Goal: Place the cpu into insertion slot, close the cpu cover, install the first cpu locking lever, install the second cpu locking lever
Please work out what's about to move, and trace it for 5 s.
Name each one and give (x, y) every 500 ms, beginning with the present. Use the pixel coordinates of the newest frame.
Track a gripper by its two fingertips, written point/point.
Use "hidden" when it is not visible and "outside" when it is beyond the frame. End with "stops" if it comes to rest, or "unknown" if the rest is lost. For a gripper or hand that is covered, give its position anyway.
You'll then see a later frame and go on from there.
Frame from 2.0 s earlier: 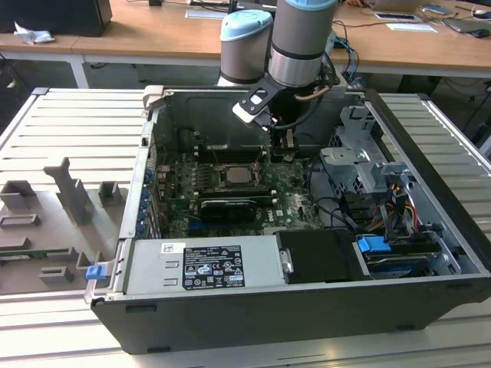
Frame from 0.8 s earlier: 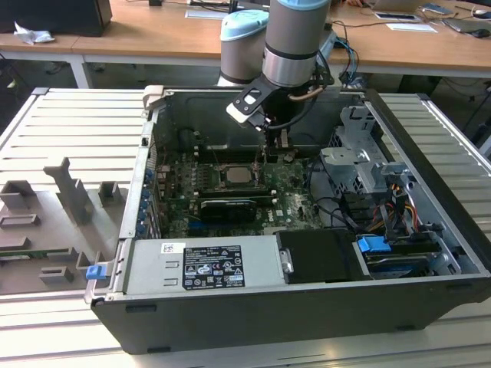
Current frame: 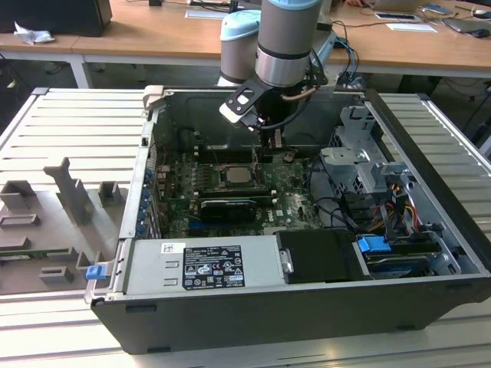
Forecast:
metal CPU socket cover: (254, 162) (245, 169) (239, 174) stops
gripper: (266, 162)/(266, 162) (263, 162)/(263, 162) (261, 162)/(260, 162) (257, 163)/(257, 162) (257, 163)/(257, 163) (256, 163)/(256, 163) (256, 163)/(256, 163) (255, 164)/(255, 164) (254, 165)/(254, 165) (250, 166)/(250, 166) (246, 166)/(246, 166)

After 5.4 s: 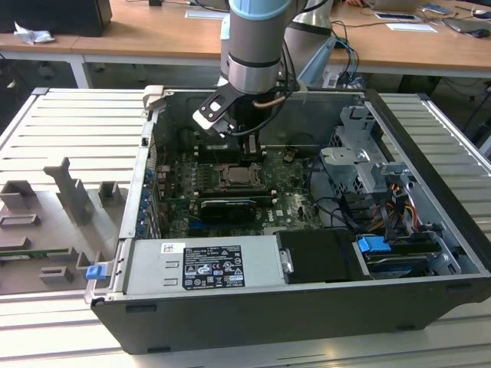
gripper: (244, 167)/(244, 166) (242, 167)/(242, 167) (240, 167)/(240, 167) (239, 167)/(239, 167) (238, 168)/(238, 167) (237, 168)/(237, 168) (237, 167)/(237, 167) (238, 156)/(238, 156) (238, 152)/(238, 152) stops

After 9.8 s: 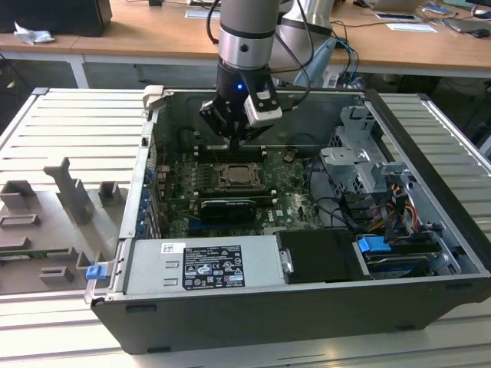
gripper: (234, 154)/(234, 154) (234, 155)/(234, 155) (234, 155)/(234, 155) (235, 154)/(235, 154) (234, 151)/(233, 151) (231, 152)/(231, 152) (228, 152)/(228, 152) (222, 152)/(222, 152) (212, 153)/(212, 153) (210, 151)/(210, 151) (205, 151)/(205, 151)

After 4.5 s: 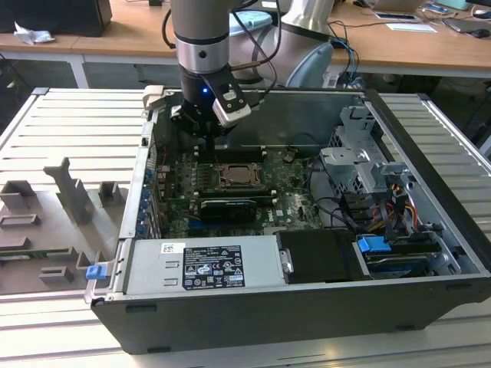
metal CPU locking lever: (216, 156) (216, 156) (216, 156) (216, 156) (218, 155) (222, 155) (231, 157) stops
gripper: (210, 151)/(210, 151) (205, 151)/(205, 151) (204, 149)/(204, 149) (205, 148)/(204, 148) (211, 148)/(211, 148) (222, 148)/(222, 148) (232, 150)/(231, 150) (232, 149)/(232, 149) (235, 151)/(235, 151) stops

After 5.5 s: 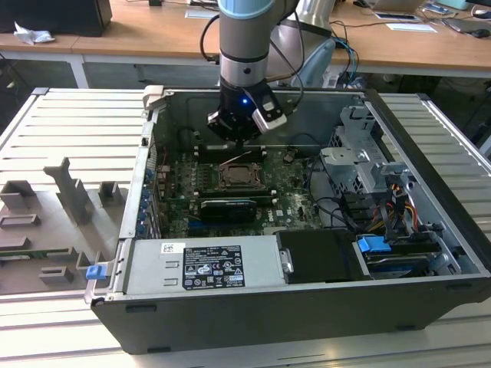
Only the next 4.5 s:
gripper: (239, 153)/(239, 153) (242, 154)/(242, 154) (244, 155)/(244, 155) (245, 158)/(245, 158) stops

